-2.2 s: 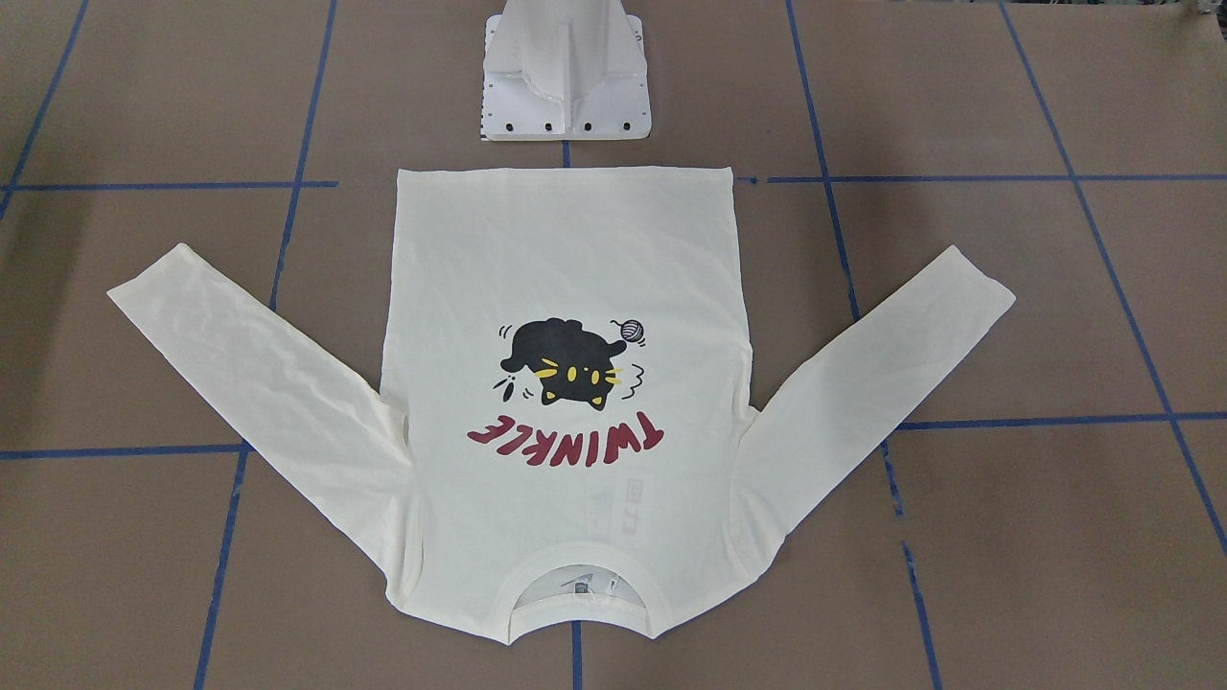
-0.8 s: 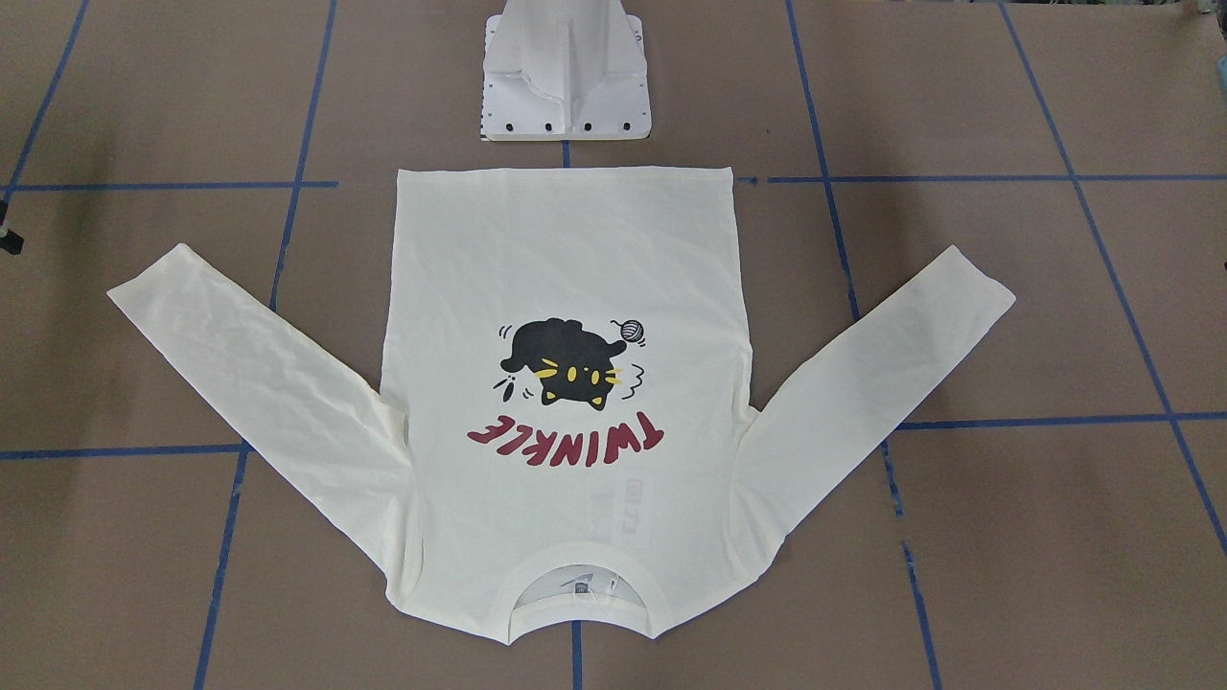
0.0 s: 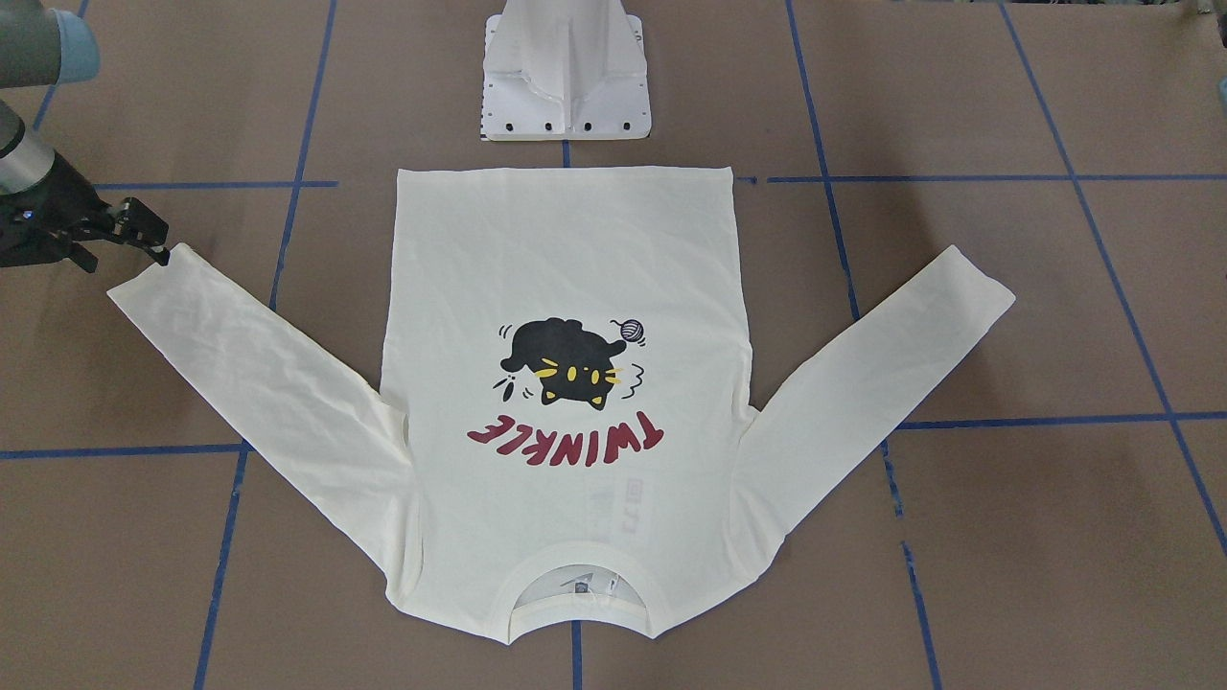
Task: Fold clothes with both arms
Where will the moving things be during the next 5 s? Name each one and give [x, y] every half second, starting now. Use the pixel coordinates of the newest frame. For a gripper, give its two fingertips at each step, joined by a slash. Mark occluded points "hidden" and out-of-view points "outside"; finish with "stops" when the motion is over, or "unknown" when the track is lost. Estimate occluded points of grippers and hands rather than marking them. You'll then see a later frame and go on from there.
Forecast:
cream long-sleeve shirt with cat print: [569, 399] [569, 399] [569, 399] [569, 399] [569, 399] [569, 399] [570, 399] [576, 403] [584, 404] [593, 403] [602, 401]
robot's right gripper: [174, 262]/[107, 268] [174, 269]/[108, 271] [171, 274]/[106, 276] [173, 278]/[110, 279] [169, 278]/[129, 278] [155, 278]/[153, 278] [175, 279]/[174, 279] [251, 332]/[249, 332] [392, 407]/[390, 408] [586, 461]/[584, 461] [723, 432]/[721, 433]

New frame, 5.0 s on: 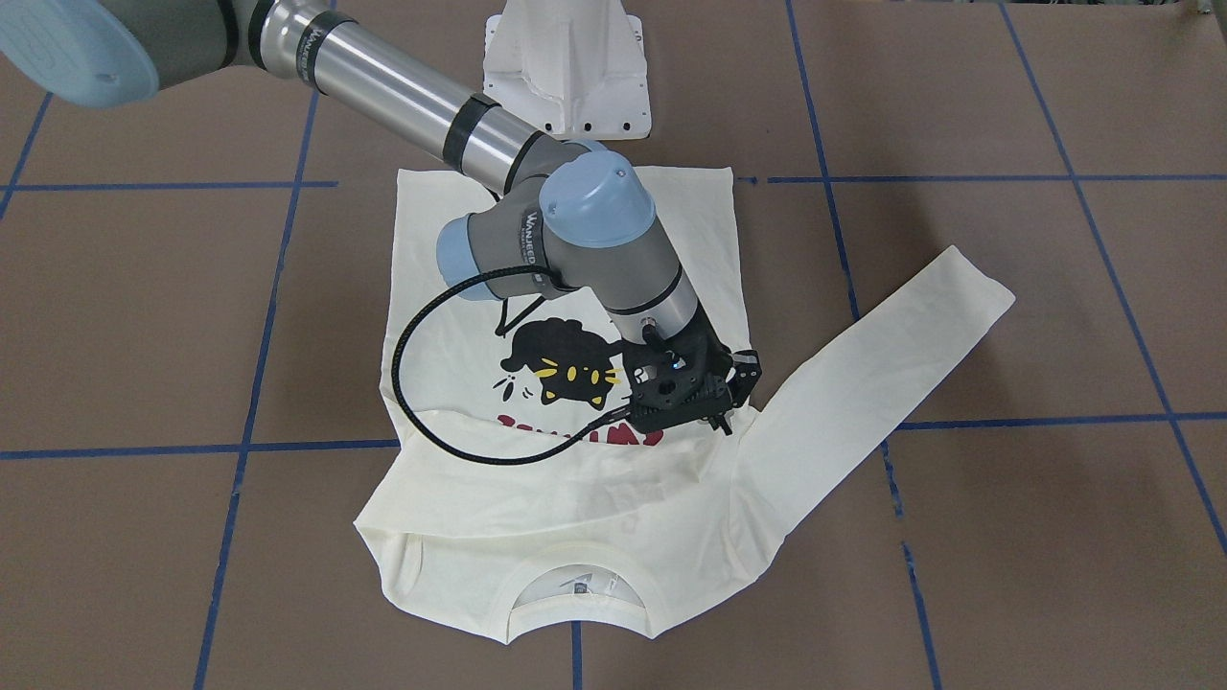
robot's left gripper: outside outside outside outside outside/[1202, 354] [1157, 326]/[1100, 326] [1063, 292]/[1015, 301] [995, 274]/[950, 292] [1007, 266]/[961, 287] stops
robot's right gripper: [724, 432]/[722, 432] [756, 406]/[754, 407] [784, 403]/[766, 410] [829, 381]/[753, 406] [765, 392]/[687, 406] [592, 405]/[513, 411] [397, 384]/[317, 394] [325, 363]/[245, 377] stops

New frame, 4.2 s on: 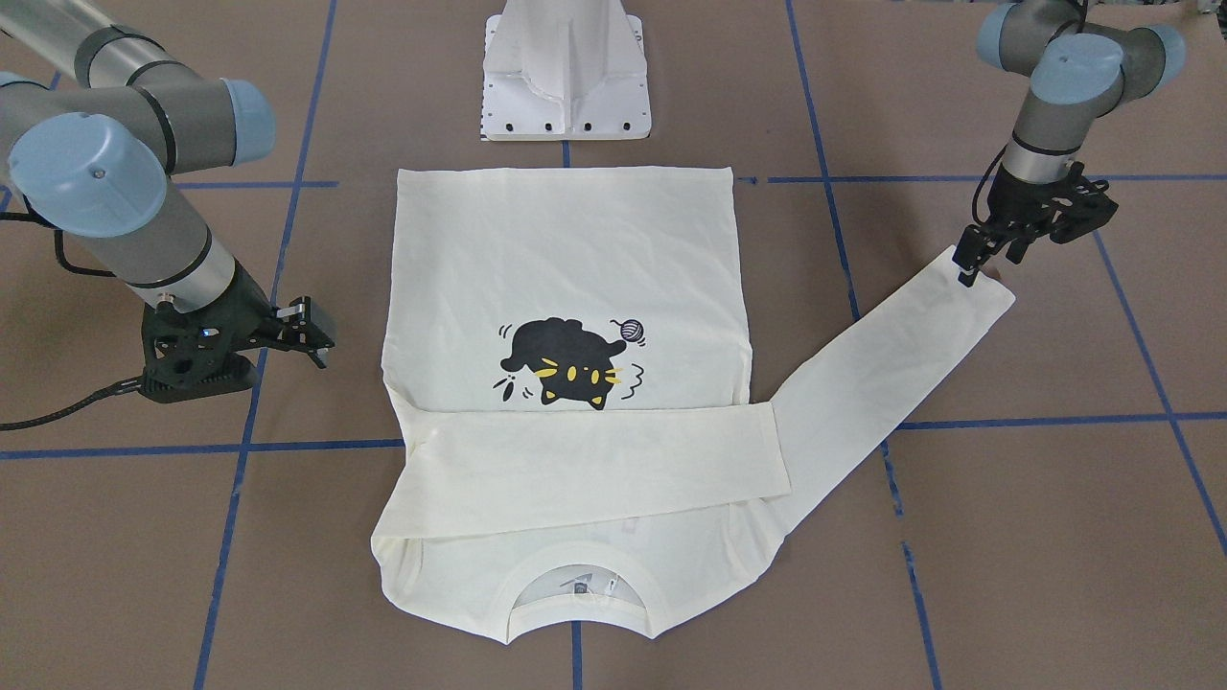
robot's left gripper: [1009, 265]/[964, 286] [1006, 266]/[961, 286] [1001, 269]/[960, 288] [985, 278]/[968, 286] [976, 280]/[971, 282] [946, 280]/[945, 280] [881, 321]/[879, 321] [766, 358]/[764, 358] [584, 412]/[582, 413] [510, 443]/[507, 443] [453, 443]/[451, 444]
robot's right gripper: [322, 362]/[242, 376] [322, 362]/[242, 376] [321, 362]/[241, 375] [321, 362]/[241, 376] [321, 362]/[240, 375] [308, 349]/[229, 363] [247, 327]/[167, 335] [177, 315]/[97, 319] [153, 314]/[74, 317] stops

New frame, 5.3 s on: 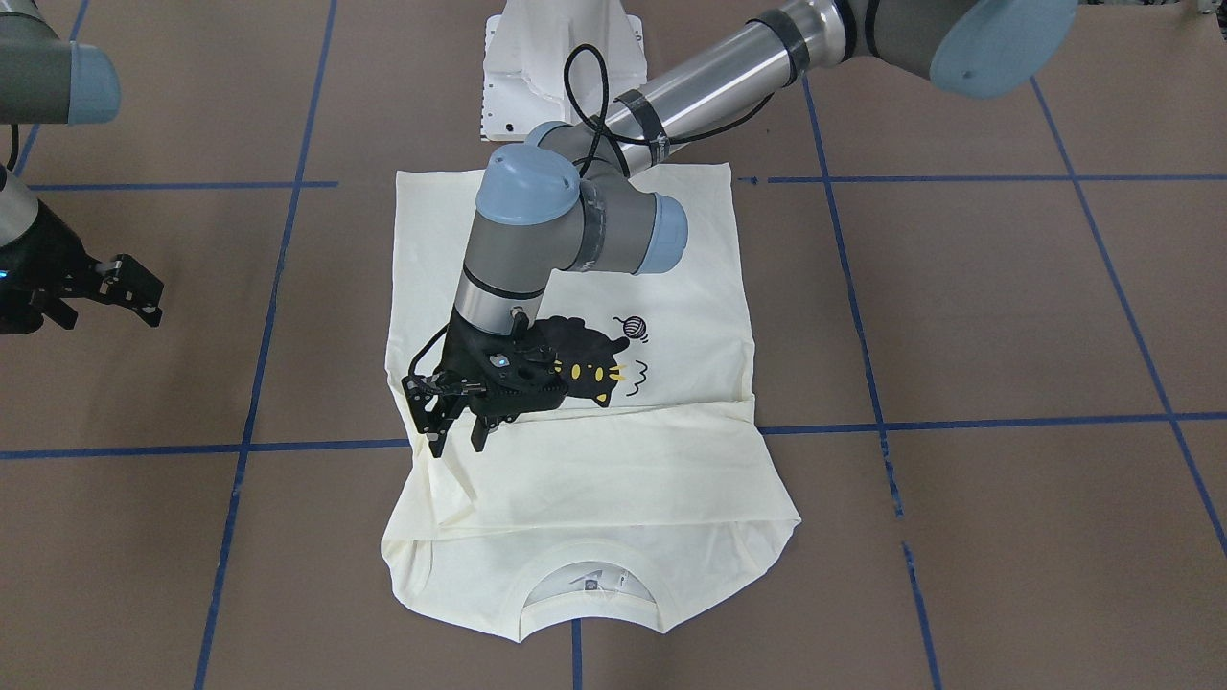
robot's left gripper: [466, 450]/[438, 453] [492, 436]/[414, 441] [584, 394]/[511, 393] [721, 319]/[649, 309] [775, 281]/[705, 269] [776, 277]/[706, 264] [774, 276]/[703, 263] [775, 275]/[704, 263] [775, 276]/[705, 264] [776, 276]/[707, 265] [774, 221]/[716, 224]
robot's right gripper: [157, 320]/[78, 323] [161, 321]/[82, 324] [199, 310]/[125, 311] [283, 270]/[217, 270] [390, 211]/[330, 210] [426, 183]/[368, 182] [430, 182]/[375, 180] [423, 183]/[389, 182] [416, 183]/[401, 183] [412, 181]/[410, 181] [414, 184]/[412, 184]

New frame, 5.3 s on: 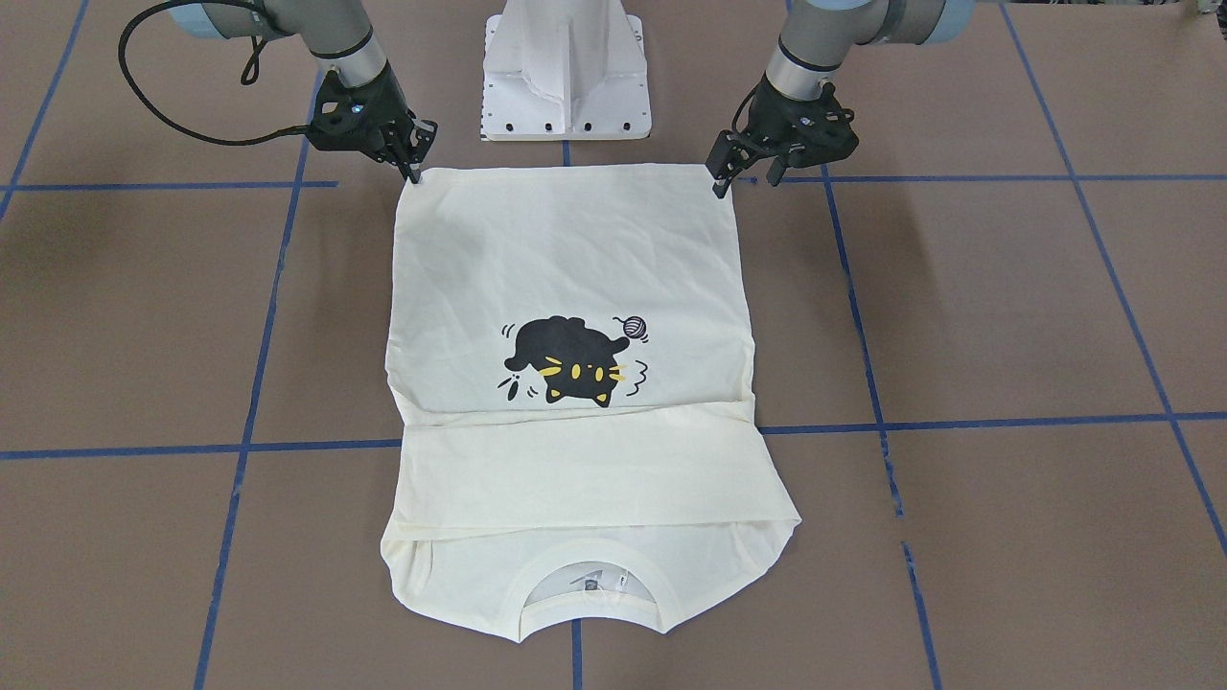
cream long-sleeve shirt with cat print: [579, 397] [579, 397] [579, 397] [579, 397] [579, 395] [580, 393] [581, 391] [578, 365] [576, 346] [574, 330] [574, 324]
robot's left gripper: [768, 188]/[718, 198] [744, 163]/[698, 177] [742, 164]/[698, 178] [741, 167]/[702, 180] [730, 171]/[706, 180] [718, 176]/[715, 178] [717, 172]/[714, 173] [715, 138]/[712, 139] [701, 60]/[698, 60] [697, 59]/[693, 59] [703, 134]/[698, 135]
robot's right gripper: [416, 181]/[414, 181] [419, 174]/[417, 174] [418, 174]/[416, 174] [417, 175]/[415, 175] [415, 176]/[413, 176] [415, 177]/[413, 177] [413, 173]/[411, 173] [397, 137]/[395, 137] [383, 71]/[381, 71] [390, 98]/[388, 98] [393, 190]/[391, 190]

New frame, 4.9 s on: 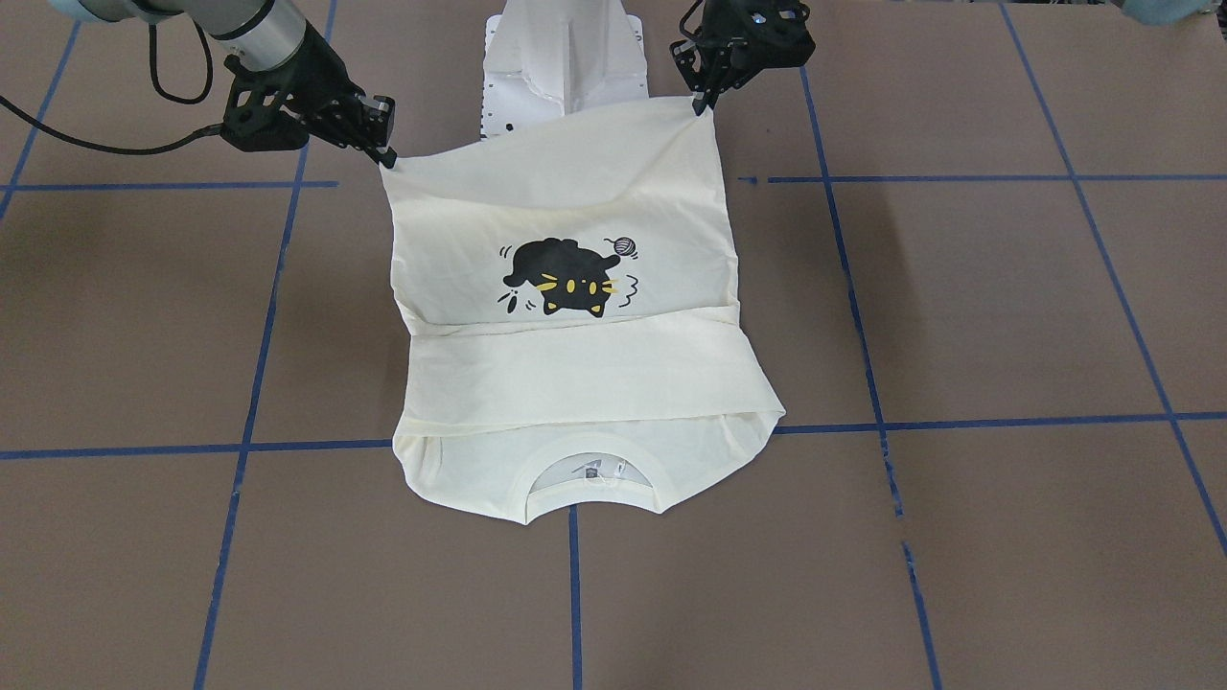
cream long-sleeve shirt with cat print: [573, 318] [575, 339] [577, 360] [579, 380] stops
robot's left gripper: [701, 110]/[697, 110] [731, 200]/[727, 201] [757, 275]/[753, 276] [786, 344]/[782, 346] [789, 382]/[785, 384] [785, 407]/[781, 409] [781, 408]/[777, 410] [788, 404]/[766, 414] [809, 390]/[749, 416] [808, 378]/[745, 404] [804, 367]/[741, 392]
robot's right gripper: [393, 163]/[391, 163] [396, 266]/[393, 266] [375, 342]/[373, 342] [378, 390]/[376, 389] [394, 419]/[392, 418] [390, 440]/[388, 439] [396, 448]/[394, 447] [404, 450]/[383, 444] [433, 431]/[370, 415] [438, 339]/[378, 333] [425, 315]/[368, 309]

